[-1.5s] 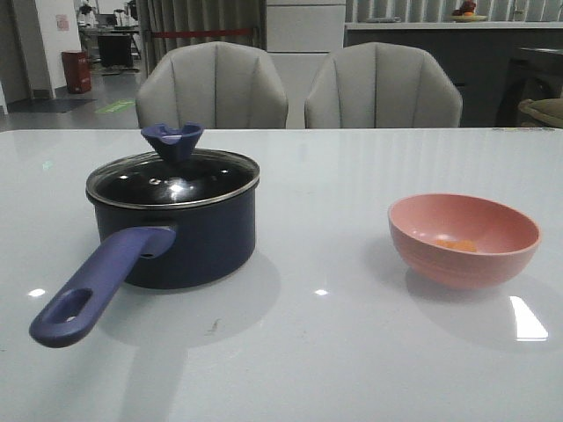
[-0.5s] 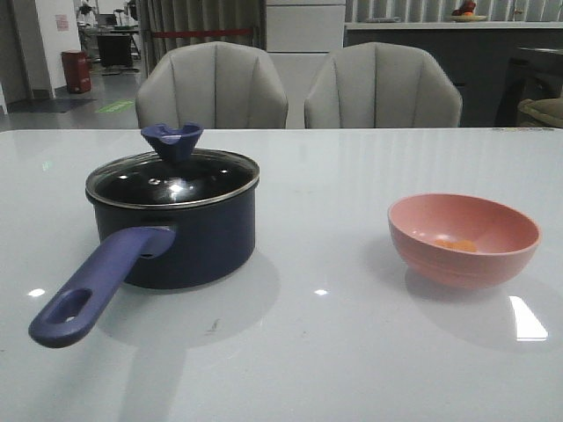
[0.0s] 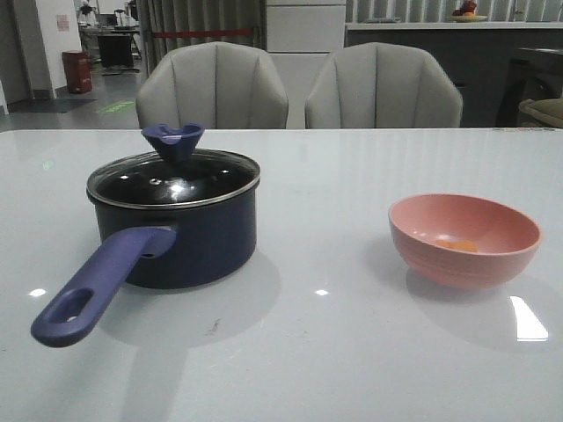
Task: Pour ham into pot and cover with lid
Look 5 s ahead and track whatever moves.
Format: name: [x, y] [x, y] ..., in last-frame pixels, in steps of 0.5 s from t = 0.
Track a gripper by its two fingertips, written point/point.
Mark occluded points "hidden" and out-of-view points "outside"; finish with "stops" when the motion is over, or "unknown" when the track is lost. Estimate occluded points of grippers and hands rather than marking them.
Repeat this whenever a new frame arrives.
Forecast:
glass lid with blue knob: [172, 172] [172, 172] [172, 172] [172, 172] [172, 172] [172, 172] [172, 172] [172, 172] [170, 170] [125, 139] [81, 108]
left gripper: outside outside outside outside outside outside [127, 103]/[216, 109] [132, 132]/[221, 136] [135, 154]/[214, 158] [85, 118]/[166, 126] [35, 82]/[119, 93]

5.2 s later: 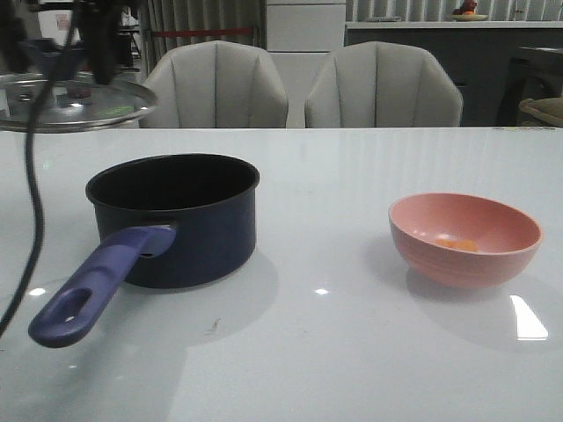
glass lid with blue knob: [67, 98] [25, 165] [4, 220] [12, 258] stops
left gripper: [19, 70]/[104, 83] outside outside outside [0, 215]/[4, 215] outside outside outside outside outside outside

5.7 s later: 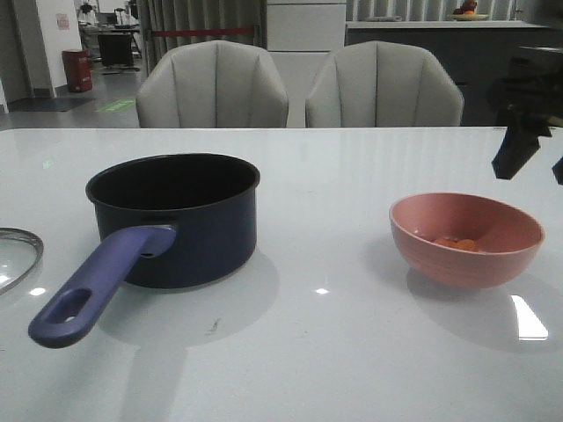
pink bowl: [464, 240] [443, 200] [422, 161] [335, 109] [218, 65] [168, 58] [159, 82] [164, 96] [164, 128] [165, 113] [162, 44]
orange ham slices: [456, 246] [436, 209] [415, 171] [333, 122] [216, 89] [173, 100] [173, 134] [184, 162] [185, 199] hidden hidden
right gripper: [501, 177]/[560, 182] [480, 162]/[527, 168] [459, 148]/[493, 154] [376, 110]/[402, 116] [263, 67]/[286, 71] [191, 54]/[215, 59] [173, 92]/[197, 95] [182, 126]/[205, 126] [187, 170]/[207, 166] [176, 149]/[200, 146] [165, 21]/[191, 27]

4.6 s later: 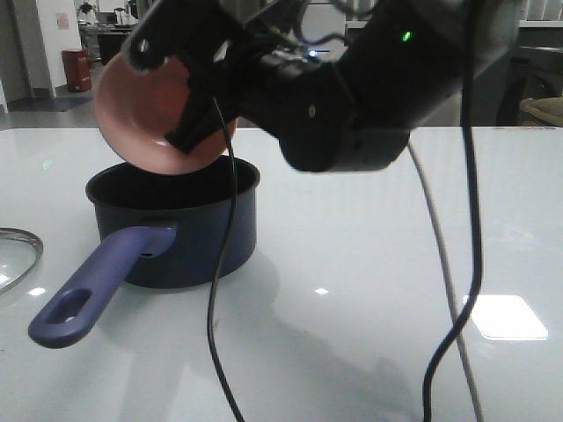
pink bowl: [165, 110] [177, 43] [293, 37] [415, 118] [458, 209] [456, 235] [455, 238] [454, 242] stops
right gripper: [174, 144]/[199, 142] [183, 22]/[209, 27] [318, 24]/[345, 30] [446, 114]/[475, 120] [487, 202]/[516, 208] outside outside outside outside outside outside

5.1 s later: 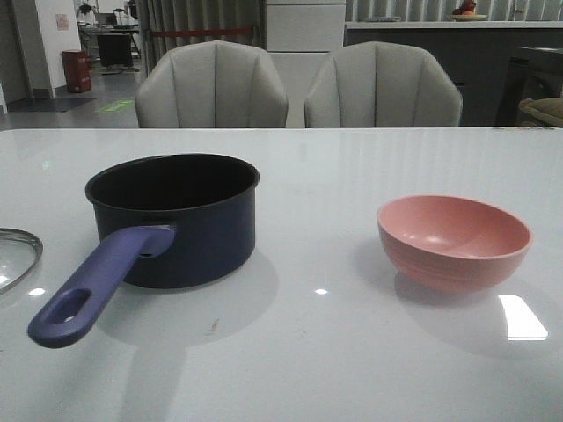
glass lid with blue knob: [16, 258] [16, 258] [16, 258] [16, 258] [16, 256] [16, 244] [17, 228] [35, 144] [104, 146] [157, 150] [165, 159]
left gripper: outside outside outside outside outside outside outside [10, 126]/[26, 126] [73, 126]/[117, 128] [123, 129]/[187, 132] [133, 139]/[197, 142]

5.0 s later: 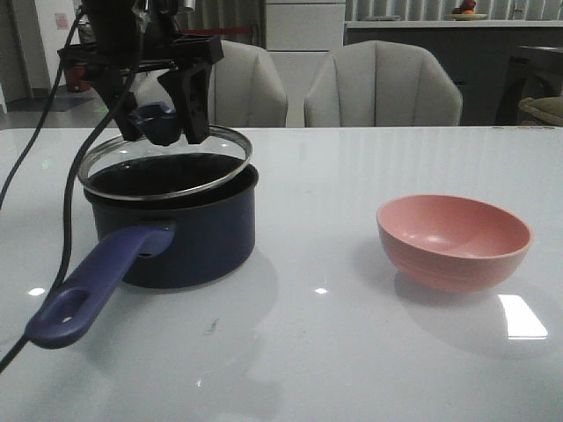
glass lid with blue knob: [165, 159] [165, 159] [167, 169] stops
left gripper: [133, 139]/[197, 142] [134, 139]/[197, 143] [137, 150]/[202, 153] [137, 109]/[207, 112] [83, 44]/[161, 45] outside outside outside outside outside outside

